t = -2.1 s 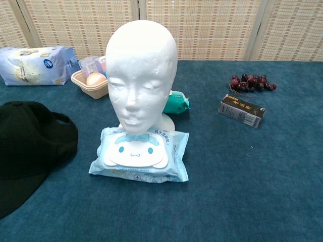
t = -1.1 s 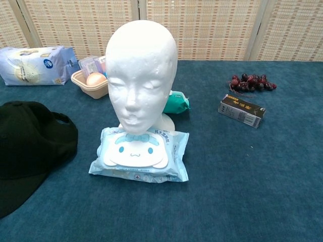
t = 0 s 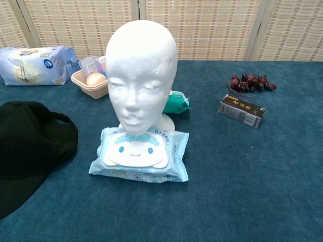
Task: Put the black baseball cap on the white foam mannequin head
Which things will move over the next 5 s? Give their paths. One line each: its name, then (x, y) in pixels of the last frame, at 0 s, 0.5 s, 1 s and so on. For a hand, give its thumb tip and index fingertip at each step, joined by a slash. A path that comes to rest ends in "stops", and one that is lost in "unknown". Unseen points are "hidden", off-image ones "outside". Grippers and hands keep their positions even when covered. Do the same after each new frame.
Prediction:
black baseball cap: (20, 152) (20, 152) (20, 152) (20, 151) (21, 143) (16, 129) (14, 128) stops
five-fingered robot hand: outside outside outside outside (0, 167)/(2, 158) (0, 147)/(0, 142) outside outside outside outside outside

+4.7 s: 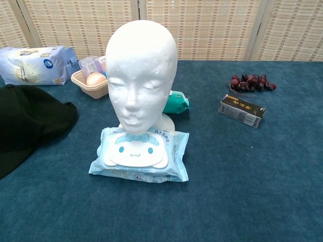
black baseball cap: (14, 128) (14, 128) (14, 123) (16, 114) (17, 105) (18, 100) (18, 98) (18, 99) (18, 98) (17, 94) (14, 87)

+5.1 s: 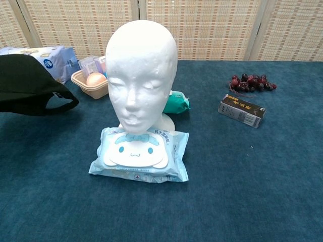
black baseball cap: (14, 85) (8, 70) (0, 32) (5, 8) (21, 0) (56, 0) (92, 0) (115, 0) (121, 10) (129, 22) (131, 28)
five-fingered robot hand: outside outside outside outside outside outside outside (38, 0)/(33, 0) (52, 9)/(44, 0) (71, 41)/(61, 31) (71, 57)/(63, 47)

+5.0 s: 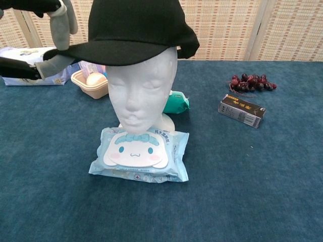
black baseball cap: (131, 28) (129, 44) (130, 54) (135, 56) (135, 65) (127, 71) (134, 71) stops
five-fingered robot hand: (71, 57)/(63, 47) (69, 81)/(62, 72) (72, 95)/(66, 88) (80, 95)/(74, 88) (81, 101)/(76, 94) (67, 109)/(69, 92) (63, 123)/(92, 67) (44, 132)/(72, 62) (13, 131)/(34, 59) outside outside

